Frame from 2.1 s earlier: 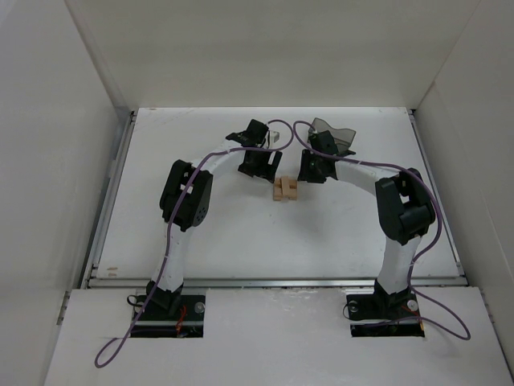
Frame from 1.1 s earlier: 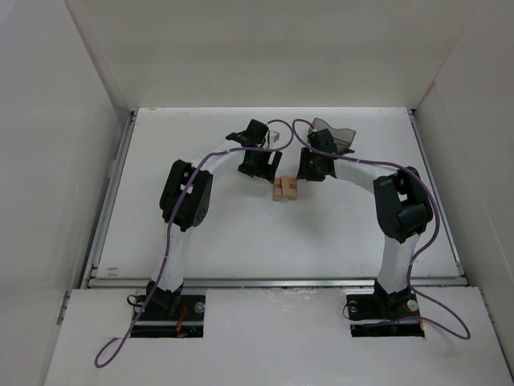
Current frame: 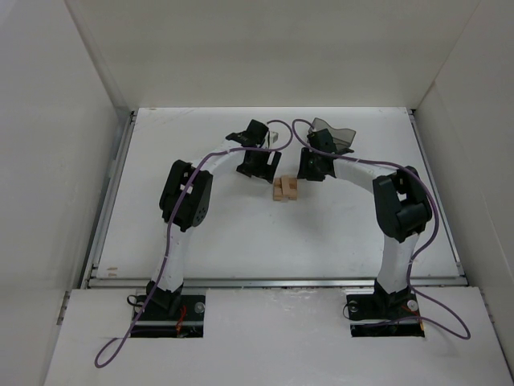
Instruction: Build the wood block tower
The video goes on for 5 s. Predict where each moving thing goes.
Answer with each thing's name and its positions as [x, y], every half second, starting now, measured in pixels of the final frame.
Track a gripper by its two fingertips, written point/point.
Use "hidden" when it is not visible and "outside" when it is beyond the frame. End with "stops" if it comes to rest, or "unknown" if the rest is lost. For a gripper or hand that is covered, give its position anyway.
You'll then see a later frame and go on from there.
robot's left gripper: [252, 176]/[272, 182] [249, 170]/[270, 176] [259, 170]/[279, 177] stops
robot's right gripper: [298, 177]/[307, 178] [304, 177]/[313, 178] [299, 189]/[308, 190] [296, 192]/[305, 192] [293, 192]/[302, 192] stops

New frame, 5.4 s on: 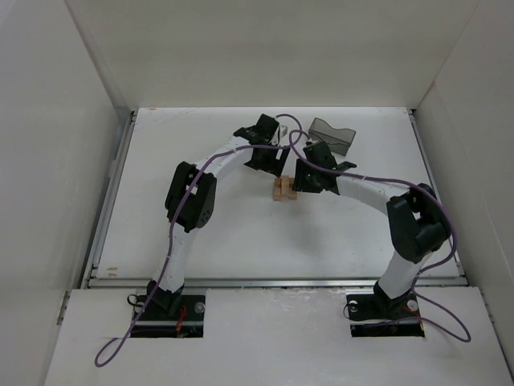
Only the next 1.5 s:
robot's left gripper: [259, 169]/[279, 176] [207, 136]/[235, 138] [130, 123]/[161, 113] [134, 127]/[165, 117]
robot's right gripper: [293, 188]/[302, 189] [356, 140]/[383, 151] [410, 136]/[441, 154] [415, 135]/[446, 154]

